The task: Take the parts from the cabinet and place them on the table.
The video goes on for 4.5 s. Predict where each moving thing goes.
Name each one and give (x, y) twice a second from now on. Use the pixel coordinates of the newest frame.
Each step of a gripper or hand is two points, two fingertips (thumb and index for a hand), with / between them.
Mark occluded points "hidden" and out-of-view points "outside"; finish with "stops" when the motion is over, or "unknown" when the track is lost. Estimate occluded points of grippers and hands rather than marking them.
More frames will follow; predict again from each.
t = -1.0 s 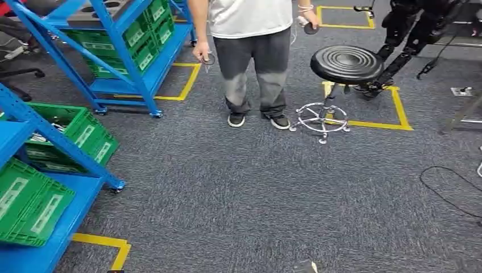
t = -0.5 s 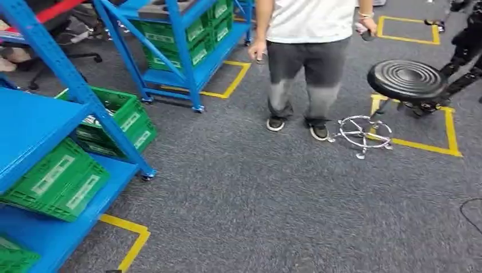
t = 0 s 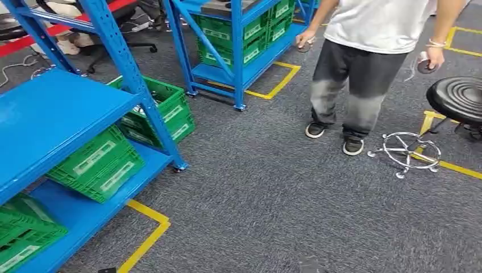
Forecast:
handheld VR controller: (305, 45) (379, 57) (447, 75) hidden hidden hidden hidden hidden hidden hidden
handheld VR controller: (426, 64) (463, 96) hidden hidden hidden hidden hidden hidden hidden hidden
left gripper: (100, 271)/(115, 268) (97, 270)/(113, 268) (108, 267)/(123, 264) (99, 271)/(114, 267) outside (114, 269)/(130, 266) (110, 259)/(125, 256) outside outside outside
right gripper: outside (293, 268)/(307, 265) outside outside outside (313, 262)/(327, 261) outside outside outside outside
human hand on the left: (300, 47)/(297, 44) (376, 59)/(371, 57) (444, 75)/(438, 72) outside outside outside outside outside outside outside
human hand on the right: (430, 68)/(436, 70) (463, 92)/(471, 101) outside outside outside outside outside outside outside outside

